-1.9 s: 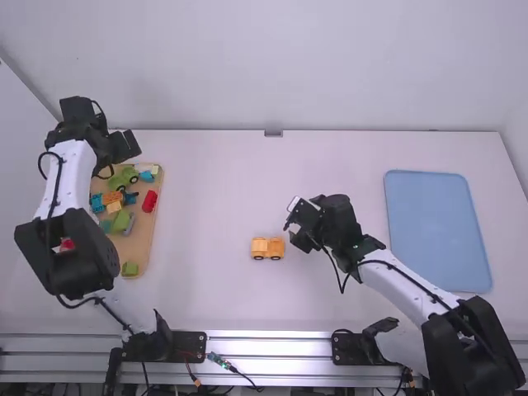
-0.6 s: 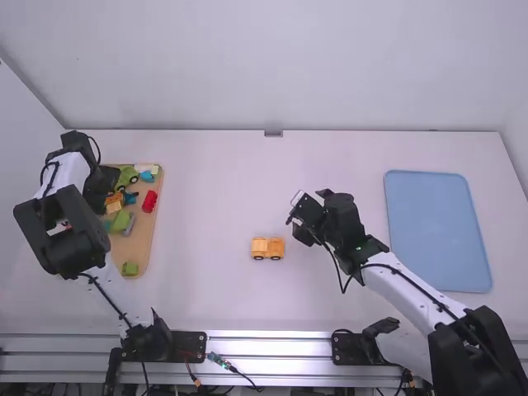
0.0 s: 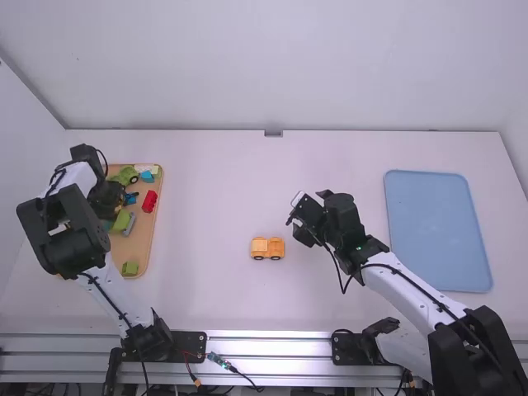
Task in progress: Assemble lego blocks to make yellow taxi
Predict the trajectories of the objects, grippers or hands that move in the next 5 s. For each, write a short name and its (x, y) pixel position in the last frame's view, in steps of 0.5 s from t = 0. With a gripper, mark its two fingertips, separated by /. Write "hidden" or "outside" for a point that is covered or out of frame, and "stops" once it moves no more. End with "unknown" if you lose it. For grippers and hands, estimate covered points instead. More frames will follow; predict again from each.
large green block: (121, 221) (125, 221) (130, 220) (132, 220) (138, 218) stops
robot's left gripper: (111, 220)/(115, 201) (111, 220)/(114, 202) (115, 220)/(117, 204) (118, 226)/(123, 200) (114, 221)/(122, 200) (113, 221)/(121, 201) (115, 219)/(119, 208) (116, 216)/(118, 211) (114, 208)/(118, 202) (145, 175)/(151, 171) (246, 187)/(252, 192)
robot's right gripper: (295, 222)/(316, 194) (295, 223)/(316, 194) (295, 222)/(316, 194) (295, 223)/(316, 194) (295, 223)/(316, 194) (295, 223)/(316, 194) (295, 223)/(316, 194) (295, 223)/(316, 194) (293, 218)/(316, 191) (302, 205)/(332, 184) (335, 201)/(373, 194)

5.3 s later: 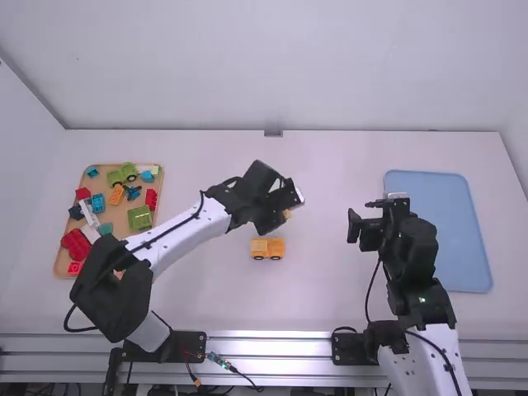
small yellow brick: (284, 214) (304, 243) (309, 248) stops
robot's left gripper: (277, 210)/(281, 217) (300, 238)/(301, 245) (309, 245)/(310, 253) (307, 244)/(307, 251) (306, 238)/(307, 256) (298, 227)/(303, 259) (278, 195)/(286, 230) (248, 199)/(258, 232) (262, 215)/(263, 249) (265, 226)/(264, 258) (263, 232)/(264, 264)
robot's right gripper: (349, 210)/(389, 206) (356, 223)/(398, 219) (359, 222)/(402, 220) (354, 223)/(397, 219) (354, 223)/(397, 219) (354, 218)/(397, 212) (333, 216)/(369, 200) (305, 249)/(318, 218) (304, 259)/(311, 228) (301, 261)/(306, 231) (301, 259)/(306, 232)

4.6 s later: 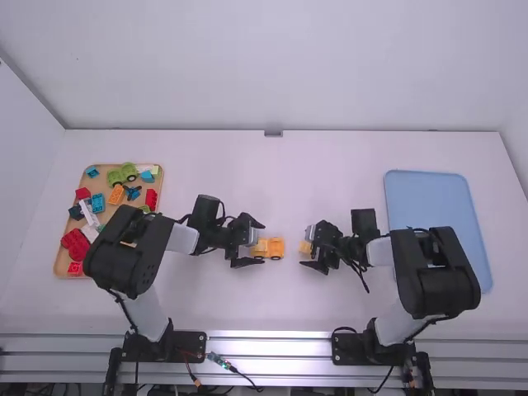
small yellow brick: (307, 247) (307, 247) (307, 247) (307, 245) (300, 244) (289, 243) (280, 243) (276, 243) stops
robot's left gripper: (265, 228)/(264, 260) (262, 234)/(264, 266) (263, 232)/(264, 264) (263, 232)/(264, 264) (262, 233)/(263, 265) (270, 233)/(269, 262) (268, 238)/(268, 257) stops
robot's right gripper: (301, 261)/(306, 231) (301, 260)/(306, 234) (302, 257)/(306, 239) (304, 252)/(306, 243) (301, 247)/(303, 238) (285, 248)/(286, 239) (278, 248)/(278, 238) (273, 252)/(272, 243) stops

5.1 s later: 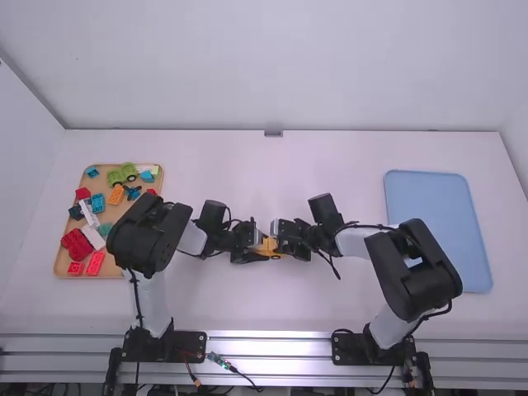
robot's right gripper: (274, 249)/(275, 240) (273, 246)/(273, 237) (273, 247)/(273, 238) (273, 249)/(274, 240) (273, 249)/(273, 240) (272, 251)/(272, 242) (272, 258)/(272, 237) (277, 238)/(277, 238) (271, 248)/(271, 248) (270, 246)/(270, 246) (282, 229)/(283, 224)

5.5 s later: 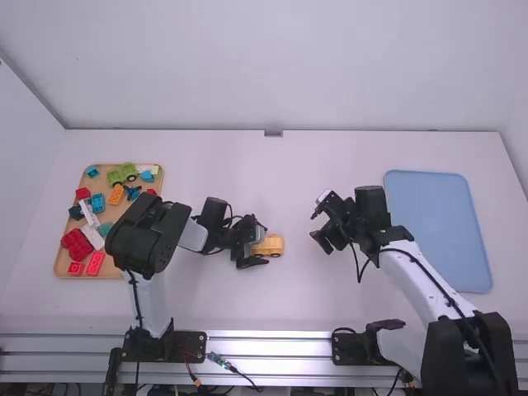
long orange-yellow brick: (116, 195) (116, 195) (116, 195) (116, 195) (116, 195) (116, 195) (116, 195) (117, 194) (117, 193) (120, 179) (125, 156)
robot's left gripper: (267, 231)/(268, 261) (246, 231)/(248, 259) (204, 158)/(220, 186) (108, 149)/(141, 164) (96, 174)/(127, 181) (99, 186)/(126, 190) (103, 195)/(125, 197) (108, 195)/(124, 198) (113, 197)/(121, 198) (111, 196)/(118, 197) (112, 156)/(120, 158)
robot's right gripper: (311, 233)/(333, 209) (307, 232)/(330, 207) (307, 223)/(332, 199) (307, 214)/(332, 190) (307, 214)/(333, 190) (307, 214)/(333, 190) (307, 214)/(333, 190) (307, 214)/(333, 191) (307, 214)/(333, 191) (305, 212)/(331, 188) (289, 195)/(315, 172)

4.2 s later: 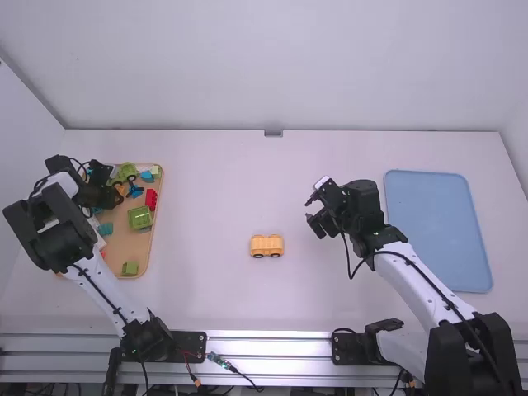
long orange-yellow brick: (117, 193) (122, 170) (143, 157) (225, 185) (250, 196) (255, 196) (259, 196) (262, 196) (268, 193) (281, 190) (288, 186)
robot's left gripper: (114, 198)/(121, 199) (108, 183)/(115, 184) (145, 159)/(153, 163) (225, 184)/(229, 192) (251, 195)/(253, 203) (260, 196)/(260, 205) (261, 196)/(261, 205) (261, 196)/(261, 205) (261, 190)/(261, 219) stops
robot's right gripper: (307, 214)/(333, 191) (300, 204)/(327, 181) (283, 193)/(306, 167) (277, 201)/(286, 169) (264, 210)/(263, 182) (262, 206)/(261, 185) (261, 203)/(260, 190) (259, 197)/(259, 193) (265, 197)/(265, 190) (280, 187)/(283, 183) (288, 183)/(294, 181)

